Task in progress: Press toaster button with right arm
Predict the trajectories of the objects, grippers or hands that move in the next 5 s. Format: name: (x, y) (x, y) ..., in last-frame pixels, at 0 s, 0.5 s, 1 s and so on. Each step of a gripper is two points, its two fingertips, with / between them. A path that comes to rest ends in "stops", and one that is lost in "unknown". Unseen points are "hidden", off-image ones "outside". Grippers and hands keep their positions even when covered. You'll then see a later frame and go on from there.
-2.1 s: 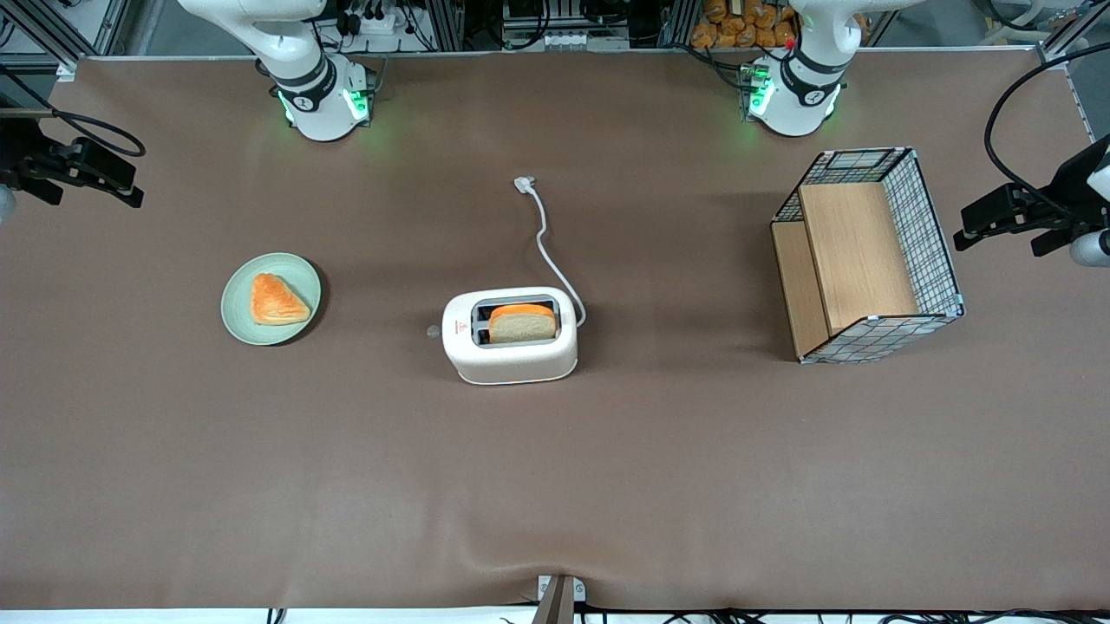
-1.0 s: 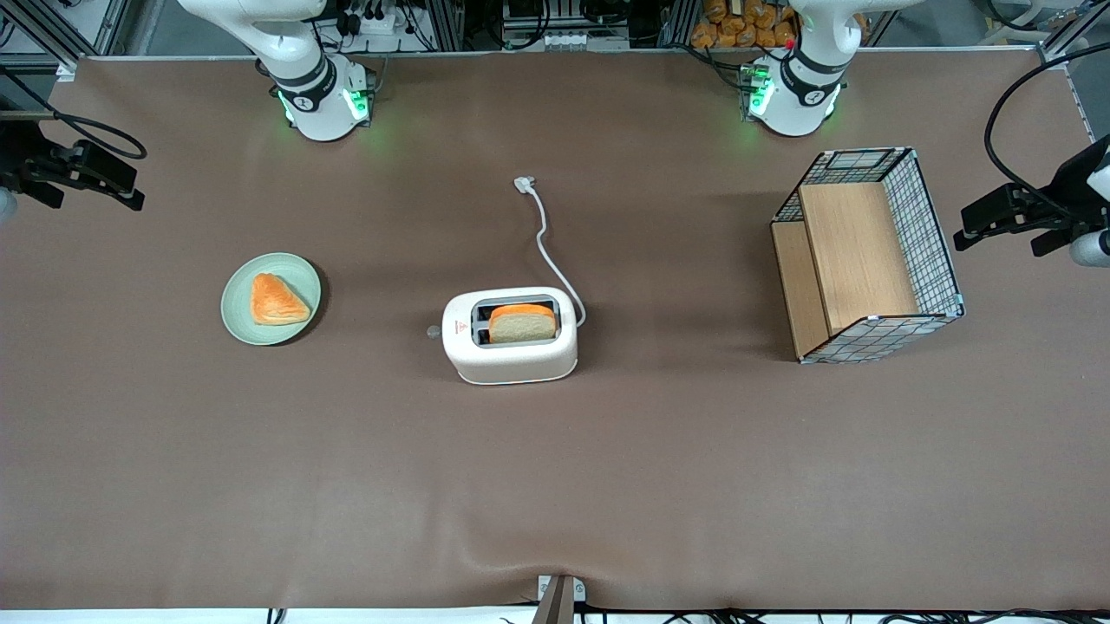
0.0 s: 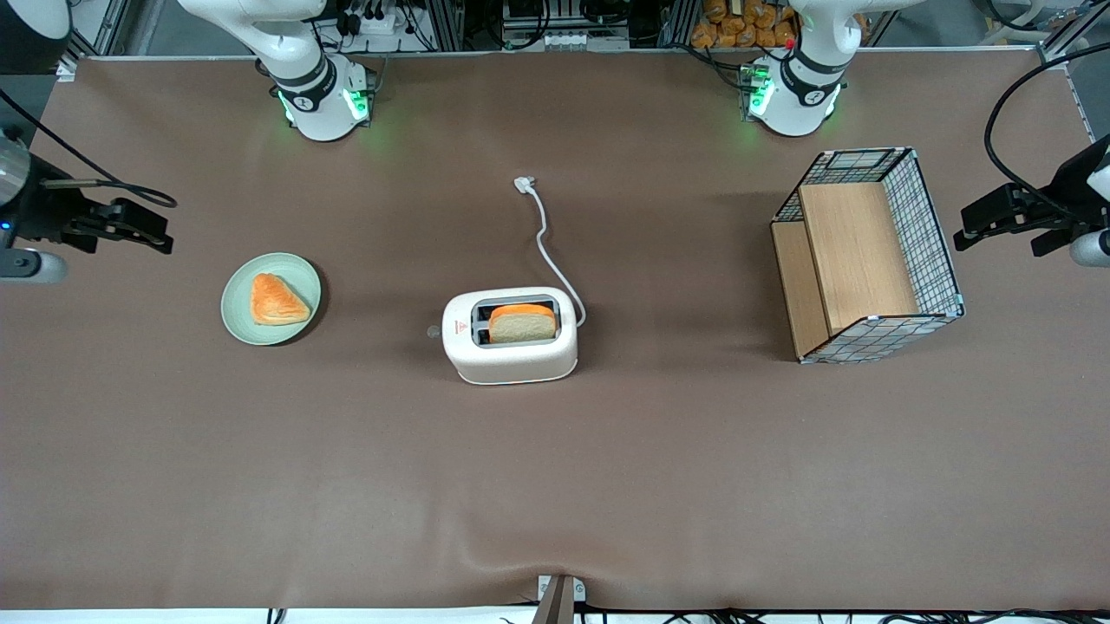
gripper: (100, 247)/(169, 248) (191, 263)/(247, 258) (306, 284)/(316, 283) (377, 303)/(377, 303) (410, 313)/(410, 313) (420, 319)/(420, 319) (437, 320)/(437, 320) (432, 322)/(433, 322) (434, 324)/(435, 324) stops

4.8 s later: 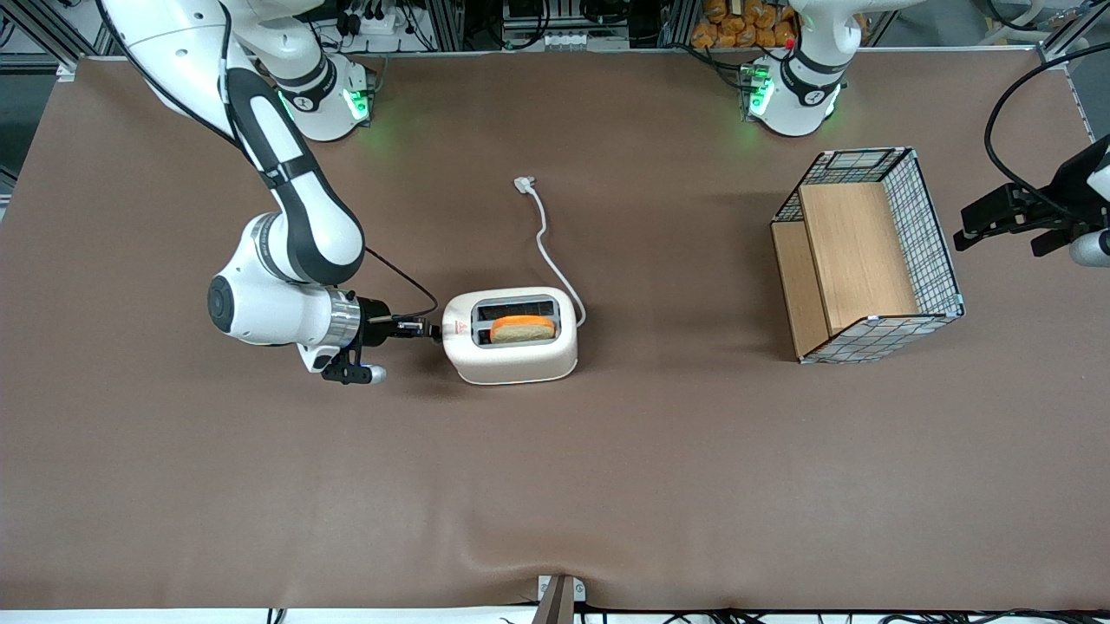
gripper: (438, 331)/(438, 331) (440, 335)/(440, 335) (441, 336)/(441, 336) (441, 337)/(442, 337) (441, 337)/(442, 337) (441, 337)/(442, 337) (441, 337)/(442, 337) (440, 334)/(440, 334) (403, 329)/(412, 329) (332, 342)/(373, 337) (225, 339)/(276, 333)

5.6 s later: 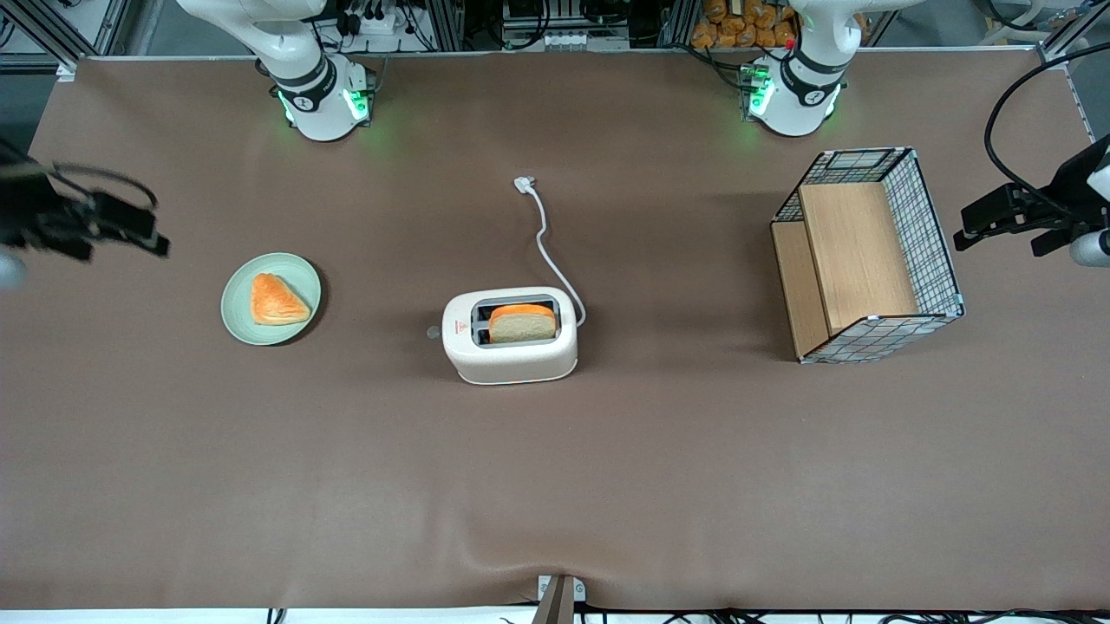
gripper: (96, 253)/(166, 249) (100, 194)/(169, 203) (89, 197)/(159, 210) (47, 199)/(115, 216) (26, 206)/(101, 213) (24, 208)/(101, 211) (28, 209)/(105, 211) (37, 209)/(114, 210) stops

